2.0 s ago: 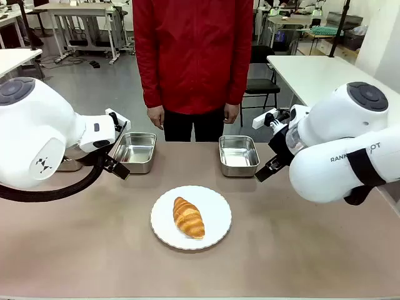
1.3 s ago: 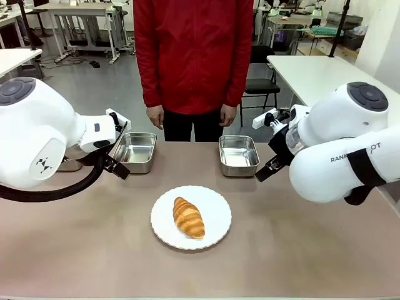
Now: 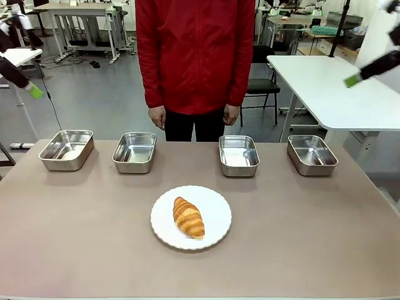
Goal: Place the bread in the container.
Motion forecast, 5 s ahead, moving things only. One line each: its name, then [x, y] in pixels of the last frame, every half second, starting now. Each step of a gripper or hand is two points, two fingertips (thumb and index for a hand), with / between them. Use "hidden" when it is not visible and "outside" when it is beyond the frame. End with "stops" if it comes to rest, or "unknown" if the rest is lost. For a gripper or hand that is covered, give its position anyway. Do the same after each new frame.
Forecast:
robot's left gripper: [40, 98]/[32, 88] [12, 86]/[9, 75] [14, 89]/[10, 78] outside outside outside outside outside stops
robot's right gripper: [360, 79]/[344, 84] [389, 92]/[378, 100] [384, 91]/[373, 99] outside outside outside outside outside stops

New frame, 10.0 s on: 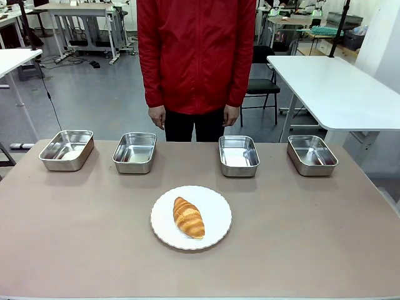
hand on the left: [163, 124]/[164, 129] [163, 125]/[164, 130] [163, 125]/[164, 130] [158, 125]/[158, 130] [135, 124]/[130, 130] [111, 123]/[101, 130] [93, 122]/[79, 130] stops
hand on the right: [226, 122]/[224, 126] [226, 122]/[224, 126] [226, 122]/[224, 126] [226, 122]/[224, 126] [226, 122]/[224, 126] [226, 121]/[224, 126] [226, 121]/[224, 126] [229, 121]/[227, 125] [240, 118]/[238, 121] [238, 118]/[236, 122] [232, 120]/[230, 124]
robot's left gripper: outside outside outside outside outside outside outside outside [19, 51]/[10, 49] [20, 53]/[11, 51] [70, 68]/[53, 68]

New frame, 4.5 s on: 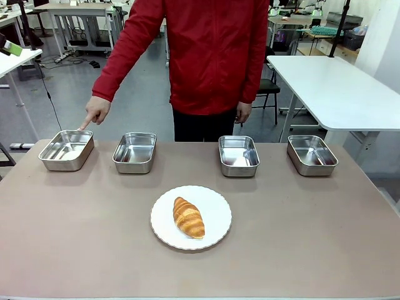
hand on the right: [238, 118]/[236, 122] [232, 120]/[230, 124] [226, 121]/[224, 125] stops
robot's left gripper: [20, 53]/[11, 51] [70, 68]/[53, 68] [138, 110]/[110, 111] [146, 115]/[117, 117] [160, 128]/[131, 132] [189, 173]/[157, 179] [198, 200]/[165, 208] [197, 204]/[165, 212] [202, 210]/[170, 218] [205, 214]/[174, 223] [200, 218]/[176, 224]

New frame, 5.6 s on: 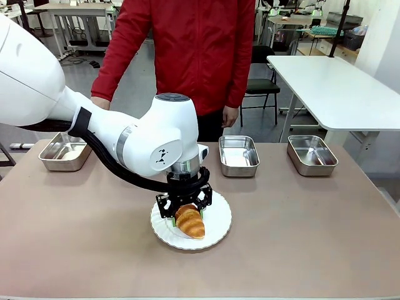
croissant: [189, 218] [190, 219] [173, 199] [157, 179] [90, 156] [88, 157] [59, 142] [42, 132] [49, 133] [57, 137] [64, 141]
robot's left gripper: [200, 219]/[176, 225] [198, 220]/[178, 225] [198, 218]/[179, 222] [167, 183]/[147, 185] [100, 158]/[82, 158] [101, 159]/[82, 159] [55, 141]/[38, 139] [53, 135]/[41, 133] [65, 141]/[53, 138] [71, 144]/[60, 141] [72, 142]/[60, 139]

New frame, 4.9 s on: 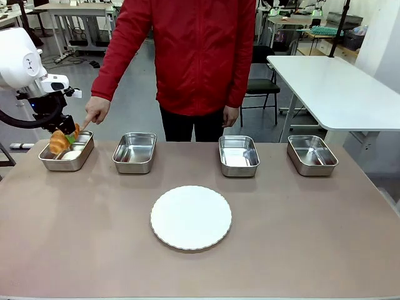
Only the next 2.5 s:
croissant: [64, 139] [65, 147] [70, 150] stops
hand on the left: [93, 122]/[81, 130] [93, 122]/[80, 130] [93, 122]/[80, 130] [93, 122]/[80, 130] [109, 125]/[101, 129] [162, 121]/[161, 124]
robot's left gripper: [72, 143]/[60, 140] [76, 139]/[58, 135] [73, 136]/[55, 132] [74, 137]/[56, 133] [73, 128]/[54, 122] [58, 137]/[33, 129]

